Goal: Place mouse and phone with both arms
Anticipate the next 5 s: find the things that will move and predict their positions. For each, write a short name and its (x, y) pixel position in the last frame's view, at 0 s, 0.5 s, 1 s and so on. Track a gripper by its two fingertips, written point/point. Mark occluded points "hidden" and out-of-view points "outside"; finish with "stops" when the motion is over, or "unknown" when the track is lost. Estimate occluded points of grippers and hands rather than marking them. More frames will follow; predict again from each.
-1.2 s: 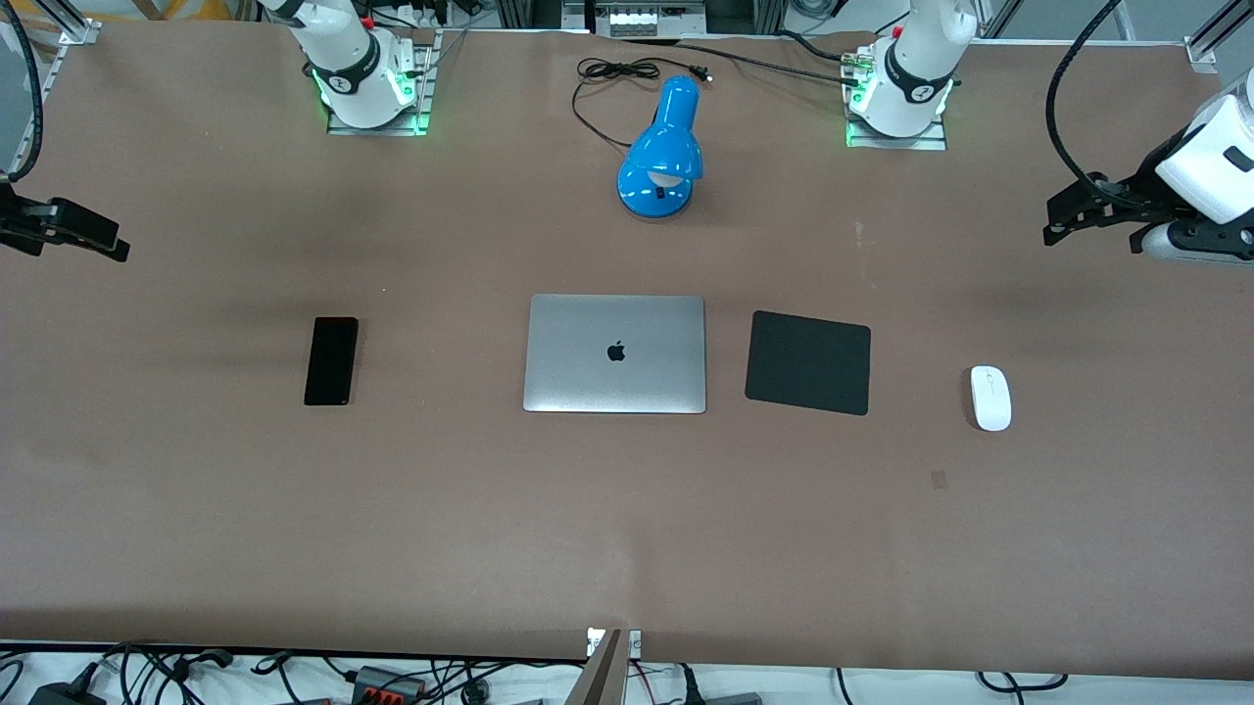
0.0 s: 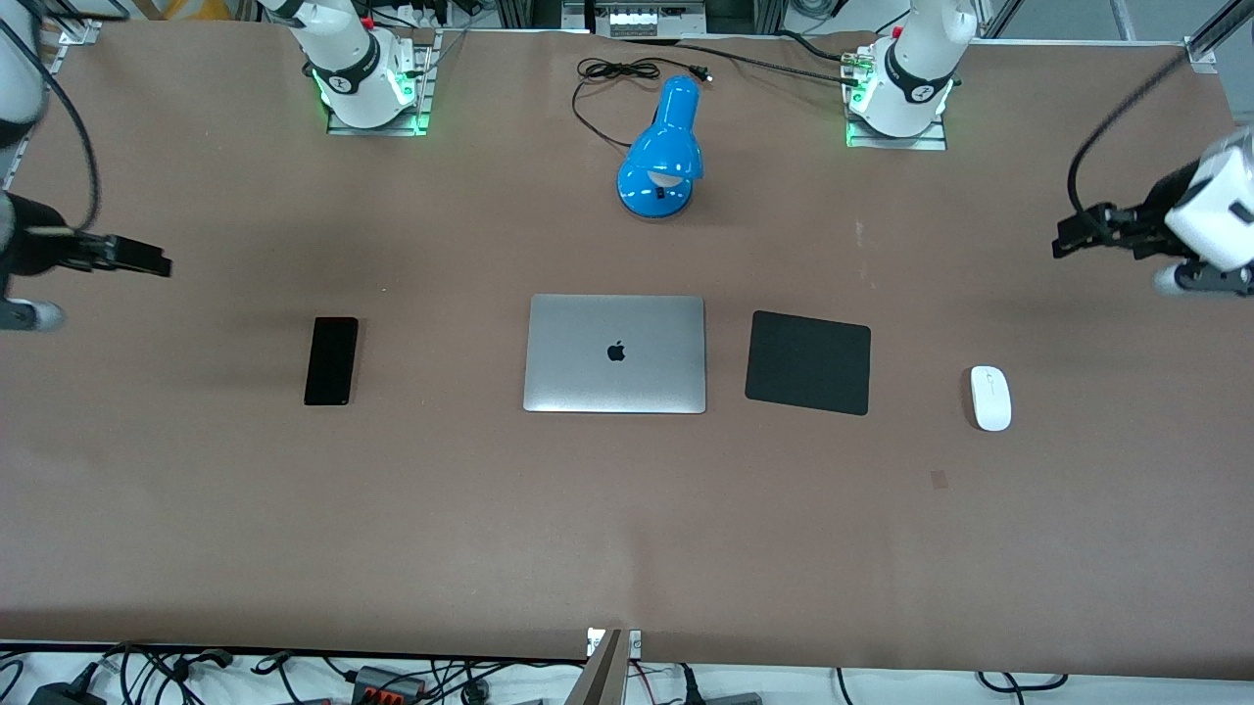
black phone: (331, 360) (331, 360) (331, 360) (331, 360) (331, 360) (331, 360) (331, 360) (335, 361) (363, 367) (429, 369) (441, 371)
white mouse: (990, 398) (990, 398) (990, 398) (990, 398) (990, 398) (990, 398) (959, 384) (913, 370) (827, 362) stops
robot's left gripper: (1056, 252)/(1130, 253) (1015, 351)/(1078, 349) (994, 407)/(1051, 406) (977, 406)/(1030, 408) (964, 398)/(1015, 400) (970, 402)/(1004, 404) (981, 395)/(1017, 399) (885, 367)/(923, 372) (807, 364)/(841, 367) stops
robot's right gripper: (97, 265)/(168, 269) (223, 339)/(284, 340) (285, 351)/(337, 351) (293, 344)/(343, 345) (291, 347)/(341, 349) (300, 352)/(348, 355) (306, 354)/(354, 357) (313, 355)/(352, 358) (346, 363)/(386, 366) (411, 361)/(451, 365) (424, 368)/(464, 370)

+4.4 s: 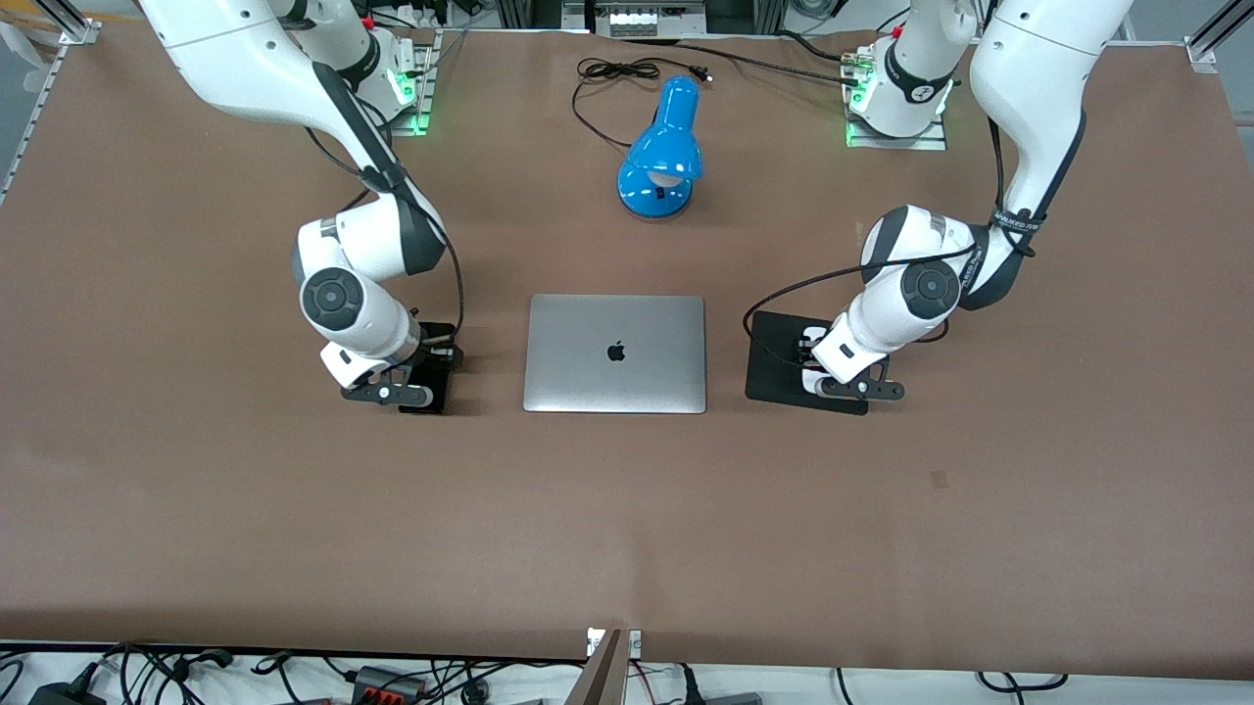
black phone: (427, 368) (439, 371) (451, 374) stops
robot's left gripper: (800, 362)/(832, 364) (803, 362)/(835, 363) (801, 361)/(839, 362) (806, 359)/(856, 359) (876, 368)/(937, 364) (983, 334)/(1060, 336) (1021, 298)/(1105, 295) (1028, 280)/(1106, 276) (1031, 245)/(1111, 249) (1031, 244)/(1110, 247) (1027, 236)/(1104, 238)
robot's right gripper: (407, 362)/(448, 365) (421, 367)/(461, 369) (429, 372)/(478, 374) (310, 387)/(367, 402) (176, 351)/(238, 372) (69, 293)/(139, 304) (21, 280)/(94, 287) (33, 252)/(112, 258) (32, 257)/(114, 262) (31, 259)/(113, 264) (37, 267)/(118, 271)

